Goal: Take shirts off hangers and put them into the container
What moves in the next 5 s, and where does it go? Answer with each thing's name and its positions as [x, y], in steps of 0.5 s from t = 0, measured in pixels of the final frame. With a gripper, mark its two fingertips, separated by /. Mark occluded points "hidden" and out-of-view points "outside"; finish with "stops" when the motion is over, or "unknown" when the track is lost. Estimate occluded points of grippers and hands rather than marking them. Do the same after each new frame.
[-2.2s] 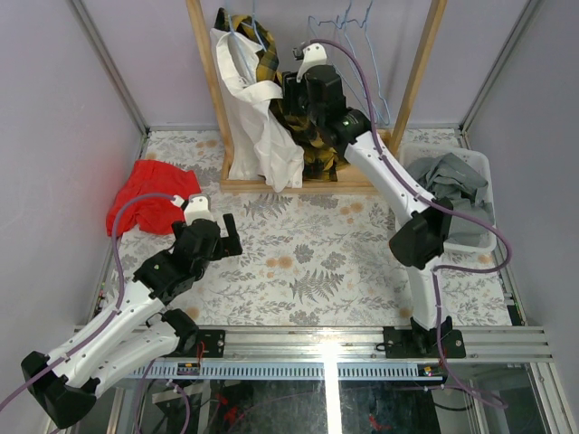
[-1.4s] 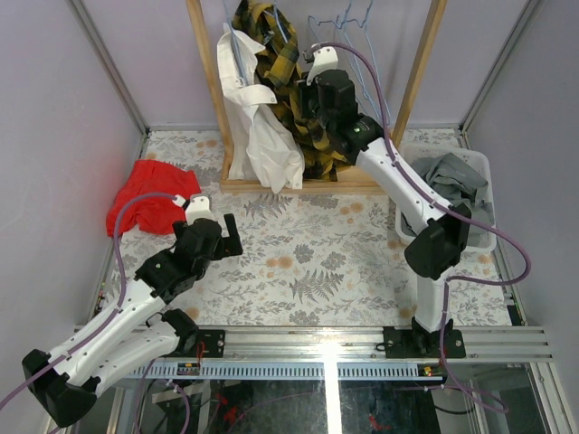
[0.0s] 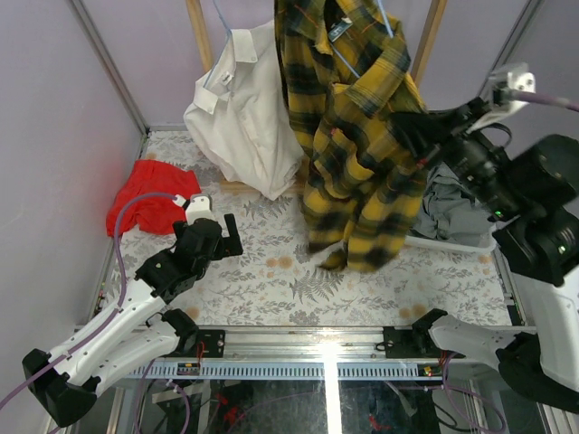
yellow plaid shirt: [353, 131] [337, 173] [322, 216] [309, 251] [308, 251] [306, 249] [292, 239] [282, 255] stops
blue wire hanger: [358, 32] [320, 100] [282, 169] [250, 227] [248, 229] [242, 223] [217, 202] [227, 235] [227, 237] [228, 237] [232, 233]
robot's left gripper: [204, 240]/[237, 235] [202, 239]/[236, 234] [191, 234]/[222, 227] [210, 197]/[236, 202] [245, 198]/[262, 203] [255, 198]/[255, 198] [218, 159]/[218, 159] [235, 205]/[236, 205] [236, 204]/[236, 204] [236, 205]/[236, 206] [231, 205]/[231, 205]
robot's right gripper: [396, 110]/[396, 110] [364, 177]/[364, 177] [329, 236]/[329, 236] [318, 250]/[318, 250] [313, 250]/[313, 250] [317, 251]/[318, 248] [324, 226]/[337, 203] [327, 215]/[346, 197] [299, 230]/[307, 222] [303, 230]/[306, 227] [318, 218]/[318, 218]

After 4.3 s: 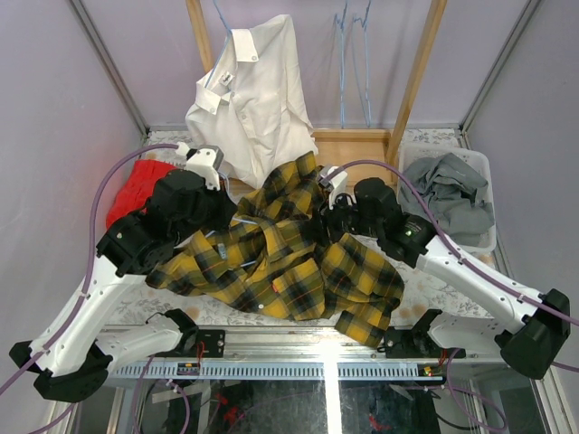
yellow plaid shirt: [281, 256] [284, 257] [286, 257] [288, 258] [288, 258] [288, 258] [289, 257] [292, 255] stops
blue wire hanger: [226, 238] [231, 234] [235, 230] [237, 228] [236, 229] [236, 228] [236, 227] [238, 225] [247, 226] [244, 229] [242, 228]
robot's right gripper: [301, 231]/[310, 221] [310, 224]/[310, 224] [330, 209]/[330, 209] [329, 211]/[337, 208] [301, 227]/[317, 207] [297, 227]/[316, 212] [297, 217]/[317, 204] [313, 207]/[313, 207] [333, 199]/[333, 199] [338, 195]/[338, 195] [339, 194]/[339, 194]

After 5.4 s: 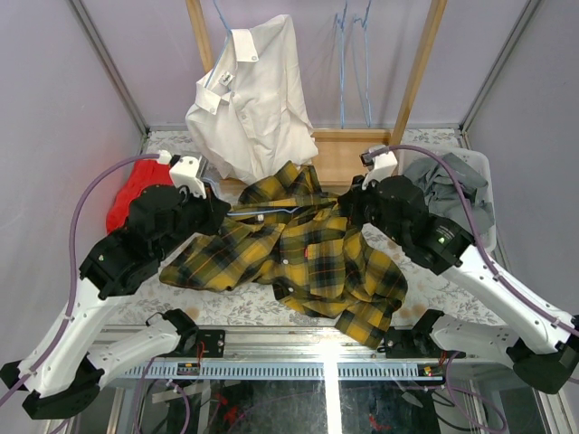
yellow plaid shirt: [294, 253] [293, 255] [293, 256] [291, 258] [289, 260] [288, 262] stops
blue wire hanger: [241, 225] [242, 227] [244, 229] [245, 234] [246, 241] [251, 240] [268, 217] [306, 171] [335, 129] [327, 102] [324, 79]
robot's left gripper: [226, 203]/[227, 203] [225, 205]/[225, 205] [220, 206]/[220, 206] [240, 215]/[240, 215] [251, 222]/[251, 222] [250, 220]/[252, 221] [224, 210]/[250, 225] [194, 205]/[229, 206] [201, 211]/[237, 209] [198, 226]/[233, 220] [186, 229]/[218, 220]
robot's right gripper: [341, 198]/[341, 198] [329, 205]/[329, 205] [337, 213]/[352, 205] [321, 236]/[339, 214] [305, 261]/[309, 248] [308, 257]/[308, 257] [320, 246]/[320, 246] [359, 215]/[359, 215] [365, 193]/[365, 193] [338, 168]/[338, 168] [329, 127]/[329, 127]

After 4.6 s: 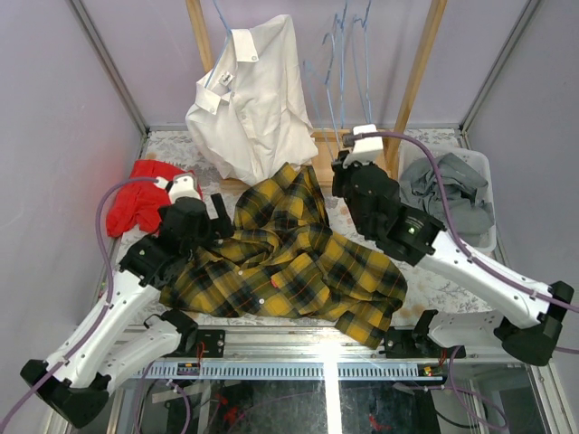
yellow plaid shirt: [285, 263] [285, 263] [285, 263] [285, 263] [285, 263] [285, 263] [285, 263] [285, 263] [289, 265] [303, 256] [316, 254]
blue wire hanger: [325, 93] [324, 75] [324, 60] [320, 62] stops
robot's left gripper: [194, 226]/[227, 218] [187, 233]/[219, 225] [186, 233]/[219, 225] [186, 233]/[218, 224] [186, 233]/[218, 225] [187, 233]/[219, 225] [186, 233]/[218, 225] [186, 233]/[218, 225] [178, 230]/[210, 221] stops
robot's right gripper: [338, 160]/[338, 160] [333, 122]/[333, 122] [331, 92]/[331, 92] [325, 106]/[325, 106] [323, 112]/[354, 107] [295, 205]/[309, 175] [266, 254]/[280, 227] [257, 268]/[273, 247] [281, 267]/[284, 264] [303, 229]/[303, 229] [342, 232]/[345, 232]

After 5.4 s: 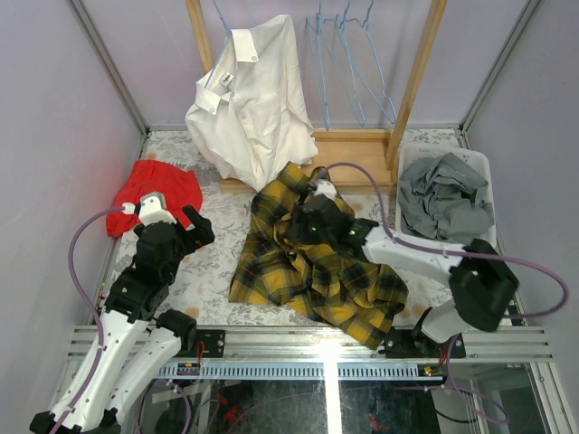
yellow plaid shirt: [315, 259] [317, 259] [326, 259] [330, 254] [310, 240] [297, 287] [295, 289] [295, 288] [323, 268] [368, 245] [393, 226]
robot's right gripper: [287, 232]/[303, 232] [282, 262]/[311, 256] [314, 261]/[318, 260] [312, 219]/[315, 218] [308, 185]/[311, 182] [328, 274]/[341, 270] [298, 299]/[326, 285] [304, 297]/[313, 292] [331, 267]/[334, 267] [384, 234]/[388, 235] [399, 202]/[403, 203]

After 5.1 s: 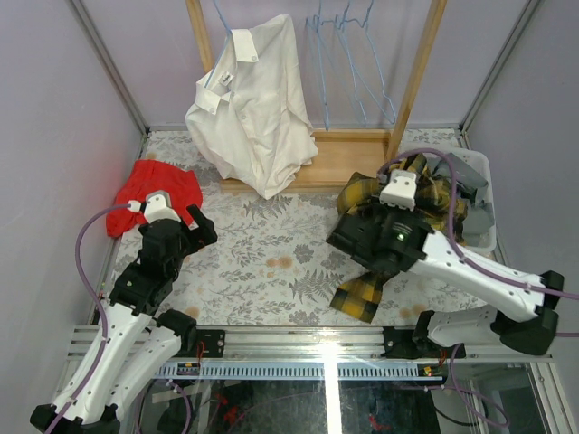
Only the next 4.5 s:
yellow plaid shirt: [398, 221] [410, 221] [407, 215] [456, 168] [443, 200] [438, 201] [438, 203] [438, 205] stops
robot's right gripper: [404, 196]/[408, 197] [416, 197]/[420, 198] [414, 185]/[418, 186] [495, 120]/[499, 122] [462, 165]/[466, 167] [451, 173]/[455, 174] [432, 199]/[447, 206] [434, 140]/[464, 154] [396, 150]/[425, 156] [431, 149]/[431, 149]

